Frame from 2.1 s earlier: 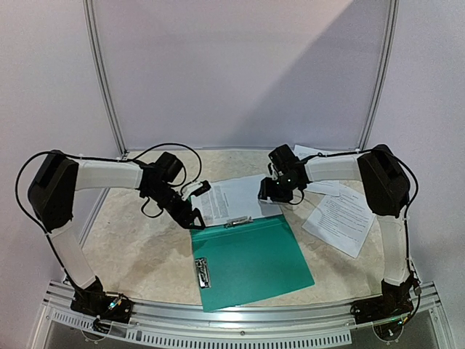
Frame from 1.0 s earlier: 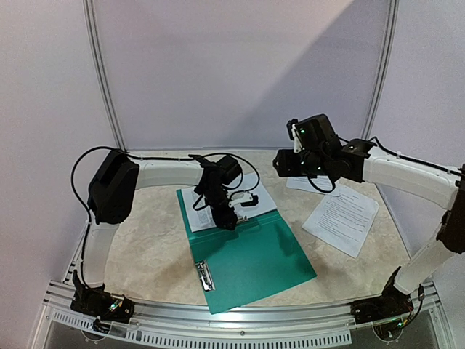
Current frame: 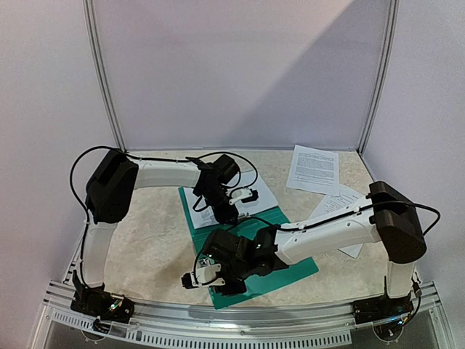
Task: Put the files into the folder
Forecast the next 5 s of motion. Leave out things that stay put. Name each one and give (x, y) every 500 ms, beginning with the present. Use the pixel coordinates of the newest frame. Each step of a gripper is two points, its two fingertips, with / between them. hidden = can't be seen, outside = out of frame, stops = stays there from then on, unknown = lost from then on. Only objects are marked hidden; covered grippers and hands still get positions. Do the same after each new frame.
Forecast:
green folder: (241, 238) (243, 237) (243, 238) (243, 238) (243, 238) (243, 238) (243, 238) (244, 237) (247, 235) (249, 233) (250, 233)
printed sheet with short text: (228, 199) (230, 198) (231, 199) (232, 199) (232, 199) (232, 199) (233, 199) (235, 199) (238, 197) (241, 195) (242, 195)
robot's right gripper: (214, 290)/(212, 280) (212, 291)/(211, 285) (213, 286)/(212, 281) (212, 284)/(210, 279) (209, 284)/(207, 279) (209, 284)/(208, 279) (211, 283)/(210, 280) (213, 282)/(213, 281) (216, 276)/(216, 276) (220, 273)/(220, 271) (210, 270)/(209, 261)

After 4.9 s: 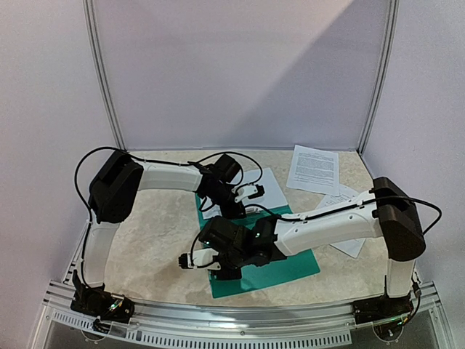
robot's right gripper: (212, 269)/(211, 261) (212, 279)/(209, 270) (213, 273)/(212, 268) (211, 272)/(210, 270) (209, 271)/(209, 268) (205, 265)/(207, 255) (208, 270)/(214, 268) (204, 271)/(208, 272) (206, 266)/(210, 267) (202, 256)/(205, 256) (197, 261)/(203, 259)

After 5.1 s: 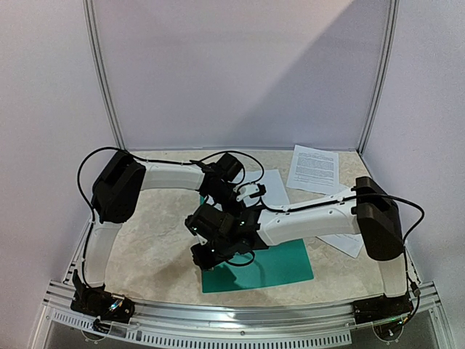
robot's right gripper: (196, 261)/(201, 259) (203, 268)/(207, 265) (204, 267)/(207, 265) (206, 268)/(208, 266) (207, 270)/(210, 269) (210, 267)/(212, 266) (214, 265)/(216, 264) (213, 263)/(216, 261) (216, 268)/(218, 267) stops

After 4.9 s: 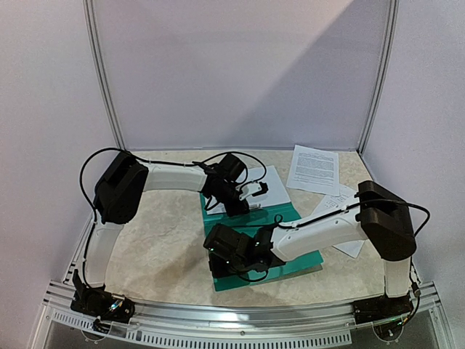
robot's right gripper: (217, 266)/(220, 266) (222, 265)/(223, 264) (232, 257)/(233, 257) (234, 254)/(237, 252) (217, 270)/(218, 262) (218, 263)/(217, 260) (216, 262)/(215, 259) (214, 261)/(214, 256) (209, 262)/(208, 258) (209, 260)/(209, 258) (211, 262)/(211, 261)

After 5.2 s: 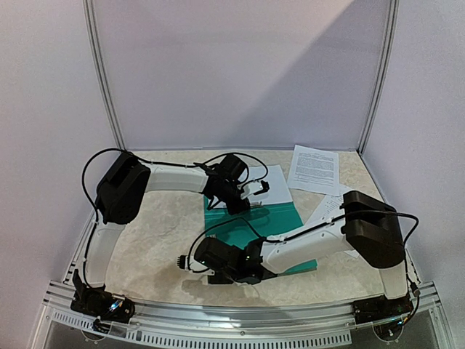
robot's right gripper: (212, 262)/(212, 261) (212, 261)/(212, 261) (217, 254)/(217, 254) (220, 255)/(221, 253) (208, 257)/(210, 250) (210, 254)/(211, 248) (209, 254)/(210, 249) (207, 255)/(210, 249) (207, 252)/(209, 249) (207, 253)/(209, 250) (212, 253)/(212, 252)

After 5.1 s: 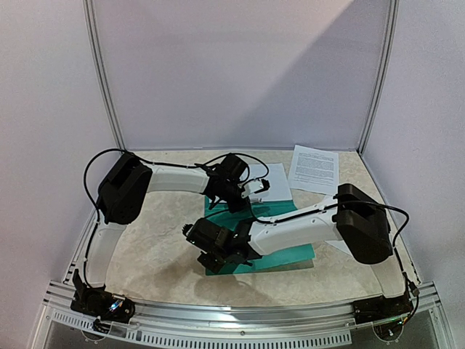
green folder: (251, 220) (254, 216) (255, 214) (254, 213) (251, 218) (250, 219) (249, 223) (243, 239) stops
printed sheet with short text: (249, 185) (248, 184) (248, 183) (247, 183) (248, 183) (248, 183) (247, 186) (238, 199) stops
robot's left gripper: (245, 204)/(246, 207) (245, 203)/(246, 207) (245, 203)/(246, 206) (245, 202)/(246, 206) (245, 202)/(246, 205) (245, 202)/(246, 206) (243, 200)/(246, 211) (227, 216)/(229, 232) (236, 191)/(239, 207) (258, 188)/(267, 200) (260, 187)/(270, 199)
robot's right gripper: (212, 253)/(213, 252) (218, 253)/(219, 252) (222, 249)/(223, 249) (220, 246)/(220, 246) (218, 226)/(219, 226) (226, 221)/(228, 218) (311, 203)/(325, 202) (344, 197)/(362, 201) (333, 178)/(345, 186) (331, 176)/(340, 186) (325, 171)/(330, 182)

